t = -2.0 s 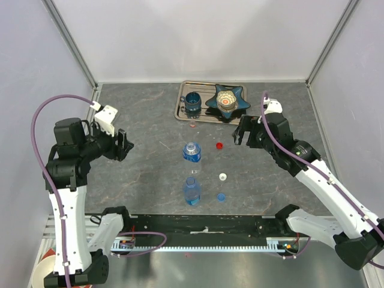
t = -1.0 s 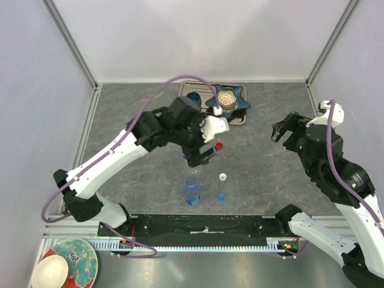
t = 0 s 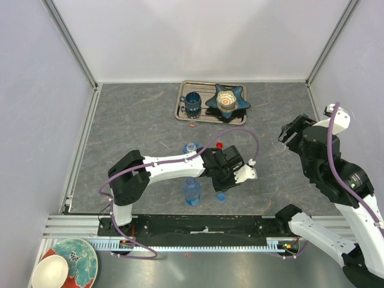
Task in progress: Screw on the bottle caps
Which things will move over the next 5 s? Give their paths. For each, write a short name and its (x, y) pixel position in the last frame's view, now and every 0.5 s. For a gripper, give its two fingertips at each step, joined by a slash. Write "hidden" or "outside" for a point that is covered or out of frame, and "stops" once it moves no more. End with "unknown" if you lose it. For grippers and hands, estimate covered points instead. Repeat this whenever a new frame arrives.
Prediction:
robot's left gripper: (225, 190)/(225, 192) (223, 195)/(224, 197) (223, 198)/(223, 198) (224, 197)/(224, 197) (228, 160)/(228, 160) (220, 175)/(221, 189) (220, 189)/(220, 204) (222, 191)/(222, 199) (224, 190)/(224, 194) stops
robot's right gripper: (285, 126)/(302, 134) (284, 127)/(302, 135) (284, 127)/(301, 135) (283, 127)/(300, 135) (278, 125)/(293, 134) (278, 126)/(295, 137) (290, 124)/(306, 136) stops

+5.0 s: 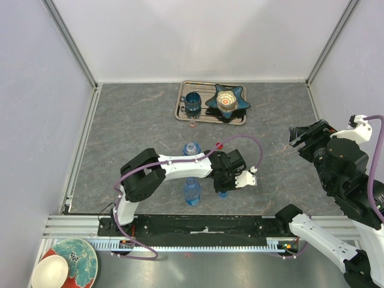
blue bottle cap: (223, 194) hidden hidden (207, 121) (213, 126) (217, 127) (216, 126) (216, 126) (217, 126) (224, 117) (233, 114)
robot's left gripper: (224, 193)/(224, 193) (227, 170)/(227, 170) (208, 126)/(208, 126) (207, 121)/(207, 121) (213, 124)/(213, 124) (216, 124)/(216, 124) (215, 122)/(215, 122) (215, 122)/(215, 122) (207, 114)/(218, 134) (183, 106)/(196, 135) (177, 174)/(179, 199)
robot's right gripper: (292, 127)/(306, 137) (287, 125)/(300, 136) (243, 114)/(252, 127) (213, 102)/(210, 116) (211, 112)/(206, 123) (213, 116)/(209, 124) (212, 117)/(209, 124) (212, 119)/(210, 123) (214, 120)/(213, 124) (221, 114)/(223, 117) (233, 112)/(237, 115)

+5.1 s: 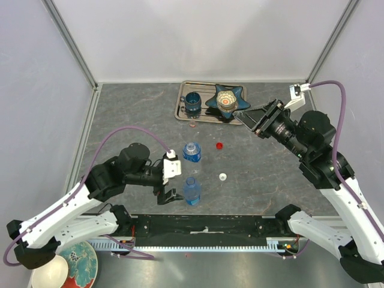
blue bottle cap: (236, 115) (239, 115) (245, 116) (255, 117) (263, 116) (263, 117) (262, 118) (259, 119) (259, 120) (256, 115) (248, 103)
blue-tinted plastic bottle: (192, 191) (192, 191) (196, 191) (200, 191) (199, 193) (199, 198) (199, 203) (188, 209) (185, 204) (190, 179) (204, 153)
robot's left gripper: (183, 173)/(184, 198) (192, 175)/(193, 198) (199, 184)/(200, 192) (225, 188)/(226, 197) (223, 196)/(224, 204) (223, 195)/(225, 214) (213, 187)/(212, 209) (185, 198)/(182, 219) (187, 197)/(185, 214) (196, 173)/(196, 182) (189, 152)/(191, 165)
robot's right gripper: (236, 113)/(240, 115) (239, 113)/(242, 115) (243, 116)/(246, 118) (258, 113)/(262, 115) (262, 114)/(268, 116) (262, 115)/(268, 117) (261, 116)/(267, 118) (259, 117)/(265, 120) (259, 118)/(264, 120) (256, 115)/(262, 117) (247, 94)/(253, 94)

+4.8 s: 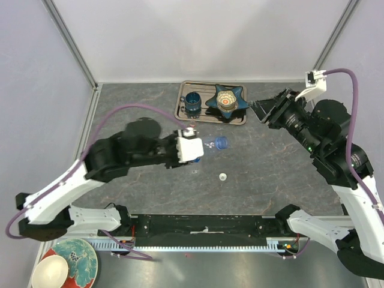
blue bottle cap: (251, 104) (241, 99) (232, 114) (227, 121) (223, 125) (222, 126) (222, 129) stops
blue-tinted plastic bottle: (200, 150) (212, 159) (212, 156) (211, 155) (211, 156) (212, 156) (210, 157) stops
robot's left gripper: (195, 145)/(197, 157) (214, 163)/(215, 175) (220, 160)/(220, 171) (218, 161)/(218, 171) (219, 160)/(218, 171) (219, 160)/(219, 171) (217, 161)/(217, 170) (216, 161)/(216, 171) stops
robot's right gripper: (251, 102)/(257, 103) (238, 98)/(242, 94) (228, 117)/(229, 109) (224, 122)/(224, 115) (220, 125)/(220, 118) (218, 127)/(218, 120) (218, 131)/(218, 124) (217, 132)/(216, 125) stops

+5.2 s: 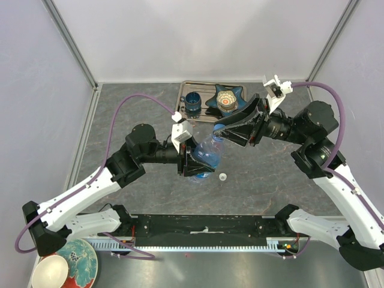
blue bottle cap: (218, 129) (215, 121) (211, 115) (206, 113) (204, 112) (203, 111) (201, 110) (197, 109) (195, 111) (192, 114) (188, 116)
blue-tinted plastic bottle: (208, 155) (207, 149) (203, 143) (198, 141) (196, 140) (194, 138) (192, 137) (190, 137) (190, 140) (190, 145) (190, 147)
robot's left gripper: (214, 159)/(215, 168) (216, 151)/(217, 160) (210, 145)/(212, 153) (205, 141)/(208, 149) (201, 138)/(205, 145) (199, 137)/(203, 144) (197, 136)/(202, 142) (195, 135)/(199, 141) (198, 140)/(201, 147) (201, 148)/(202, 155) (201, 153)/(202, 160)
robot's right gripper: (214, 132)/(214, 124) (209, 124)/(210, 116) (205, 118)/(208, 111) (199, 115)/(203, 108) (194, 113)/(199, 107) (194, 114)/(200, 109) (193, 113)/(200, 109) (187, 111)/(195, 107) (186, 113)/(193, 108) (183, 117)/(190, 112) (178, 118)/(185, 112)

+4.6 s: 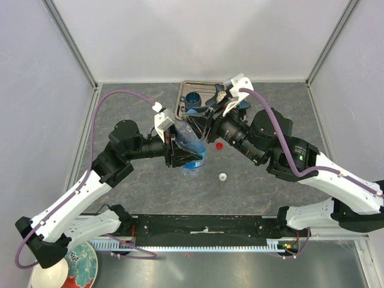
blue bottle cap: (191, 115) (188, 116) (192, 126) (196, 134) (196, 136) (195, 137) (194, 137) (192, 138) (190, 139) (189, 143) (186, 152)
blue-tinted plastic bottle: (190, 145) (190, 147) (192, 153) (193, 159) (194, 162) (193, 163) (193, 163) (192, 163) (192, 165) (192, 167) (188, 174)
robot's left gripper: (201, 150)/(202, 157) (201, 153)/(202, 161) (202, 159)/(202, 168) (202, 166)/(202, 175) (202, 168)/(201, 177) (203, 168)/(202, 178) (203, 169)/(201, 178) (202, 169)/(201, 179) (203, 173)/(201, 182) (202, 174)/(200, 183) (198, 185)/(193, 194)
robot's right gripper: (181, 117)/(189, 112) (178, 118)/(186, 113) (184, 128)/(191, 122) (189, 137)/(196, 130) (189, 138)/(195, 131) (187, 137)/(194, 129) (185, 138)/(194, 127) (184, 138)/(194, 126) (181, 135)/(193, 121) (186, 132)/(198, 117) (199, 157)/(203, 133)

